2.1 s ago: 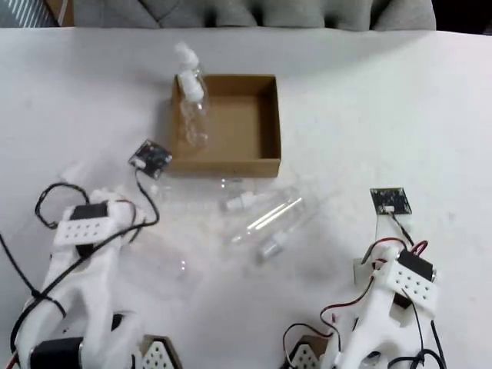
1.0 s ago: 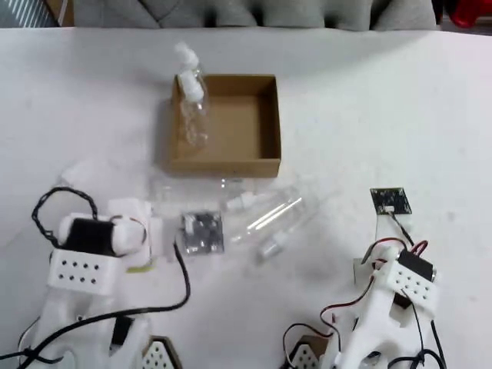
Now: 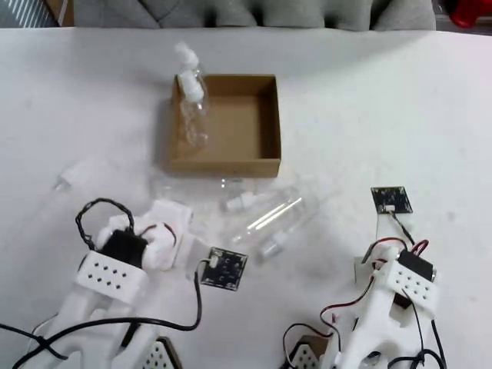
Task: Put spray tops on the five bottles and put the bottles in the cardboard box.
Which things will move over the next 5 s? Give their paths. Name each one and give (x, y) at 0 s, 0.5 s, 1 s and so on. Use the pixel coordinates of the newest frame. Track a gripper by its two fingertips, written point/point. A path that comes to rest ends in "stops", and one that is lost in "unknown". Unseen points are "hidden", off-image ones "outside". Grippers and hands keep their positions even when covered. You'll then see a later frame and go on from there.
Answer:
clear plastic bottle: (157, 264) (157, 264) (157, 264) (157, 264) (165, 251) (168, 238) (148, 223) (142, 220) (137, 217) (132, 214) (132, 214)
left gripper: (160, 240)/(146, 274) (158, 235)/(148, 271) (169, 229)/(161, 263) (168, 241)/(163, 274) (165, 235)/(172, 270) (159, 228)/(176, 264) (138, 221)/(166, 248) (133, 217)/(161, 243) (128, 214)/(156, 238) (123, 211)/(151, 232) (123, 211)/(151, 231)
right gripper: (371, 263)/(382, 265) (371, 263)/(382, 265) (369, 262)/(381, 264) (368, 262)/(380, 264) (368, 262)/(380, 264) (367, 261)/(378, 261) (358, 254)/(371, 248) (332, 256)/(338, 243) (305, 259)/(305, 239) (278, 261)/(272, 235) (273, 254)/(267, 239)

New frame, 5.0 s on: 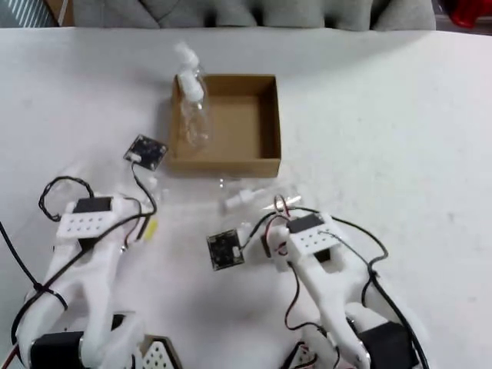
clear plastic bottle: (132, 214) (132, 214) (141, 192) (152, 165) (167, 148) (182, 168) (176, 172) (168, 167) (164, 168) stops
white spray top with tube: hidden hidden hidden hidden (372, 127) (318, 109) (255, 84) (195, 63) (168, 83) (157, 88) (157, 86)
left gripper: (123, 211)/(151, 231) (123, 211)/(151, 231) (130, 188)/(162, 205) (138, 161)/(175, 173) (150, 142)/(191, 151) (166, 157)/(208, 168) (162, 160)/(203, 169) (155, 156)/(193, 163) (151, 154)/(189, 165) stops
right gripper: (273, 254)/(267, 239) (302, 228)/(306, 215) (326, 191)/(340, 184) (349, 151)/(373, 152) (356, 112)/(387, 118) (302, 93)/(331, 92) (235, 70)/(269, 63) (171, 45)/(205, 37) (142, 67)/(172, 55) (129, 72)/(159, 57) (129, 70)/(158, 54)

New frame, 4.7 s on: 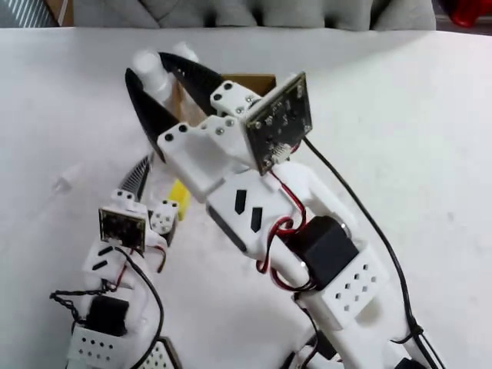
white spray top with tube: (157, 85) (157, 88) (158, 88) (160, 81) (163, 73) (164, 78) (164, 86) (159, 103) (161, 120) (162, 137) (161, 139)
right gripper: (128, 68)/(158, 52) (129, 72)/(158, 56) (130, 72)/(158, 57) (133, 64)/(162, 49) (137, 56)/(165, 42) (139, 61)/(167, 49) (140, 71)/(167, 60) (141, 88)/(168, 78) (153, 94)/(189, 80) (165, 100)/(210, 81) (208, 101)/(246, 91)

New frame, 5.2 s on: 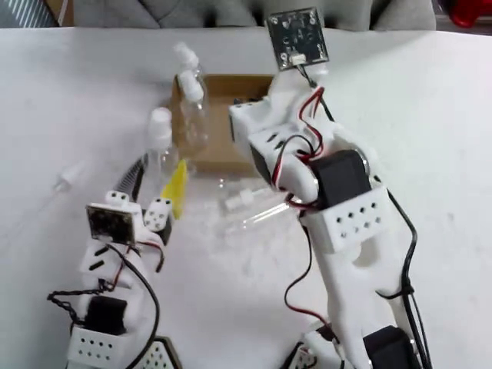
clear plastic bottle: (160, 167) (149, 162) (147, 158) (144, 154) (143, 153) (141, 152) (143, 154) (152, 162) (160, 170) (165, 173) (163, 165)
white spray top with tube: (160, 137) (144, 132) (142, 126) (141, 118) (137, 117) (133, 117) (134, 120) (144, 130) (153, 140) (159, 146) (155, 142)
left gripper: (145, 155)/(184, 159) (136, 150)/(172, 150) (133, 148)/(170, 147) (131, 146)/(166, 143) (129, 147)/(164, 142) (128, 148)/(162, 142) (129, 150)/(164, 144) (137, 155)/(174, 152) (145, 160)/(183, 160) (150, 161)/(189, 162) (149, 152)/(188, 154)
right gripper: (235, 101)/(266, 98) (243, 162)/(265, 155) (222, 198)/(242, 187) (203, 223)/(221, 209) (186, 225)/(201, 213) (169, 225)/(181, 215) (159, 225)/(168, 217) (160, 226)/(170, 216) (161, 226)/(171, 216) (168, 226)/(180, 215) (189, 225)/(201, 214)

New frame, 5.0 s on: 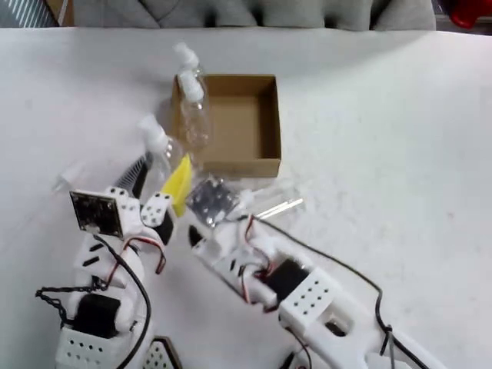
clear plastic bottle: (163, 165) (167, 149) (178, 130) (181, 129) (184, 129) (185, 125) (186, 125) (187, 124) (190, 131) stops
white spray top with tube: (155, 141) (158, 126) (172, 102) (177, 101) (180, 101) (181, 98) (182, 97) (183, 95) (186, 104) stops
clear bottle with white spray top: (194, 111) (194, 111) (194, 111) (194, 111) (194, 110) (194, 108) (195, 106) (196, 104) (197, 101) stops
left gripper: (149, 151)/(188, 153) (151, 137)/(190, 138) (163, 121)/(199, 120) (167, 120)/(203, 118) (170, 120)/(206, 118) (170, 117)/(206, 115) (171, 116)/(207, 114) (172, 115)/(208, 113) (175, 125)/(208, 124) stops
right gripper: (191, 225)/(203, 214) (222, 200)/(234, 192) stops

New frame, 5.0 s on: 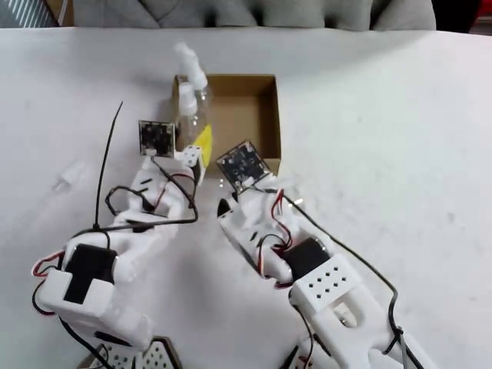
white spray top with tube: (188, 107) (184, 106) (184, 108) (195, 118) stops
left gripper: (177, 126)/(210, 124) (173, 125)/(206, 123) (173, 128)/(208, 125) (178, 127)/(218, 132) (177, 133)/(218, 139) (172, 136)/(215, 140) (158, 145)/(202, 147) (116, 162)/(161, 157) (77, 180)/(123, 169) (65, 201)/(112, 191) (67, 206)/(99, 198)

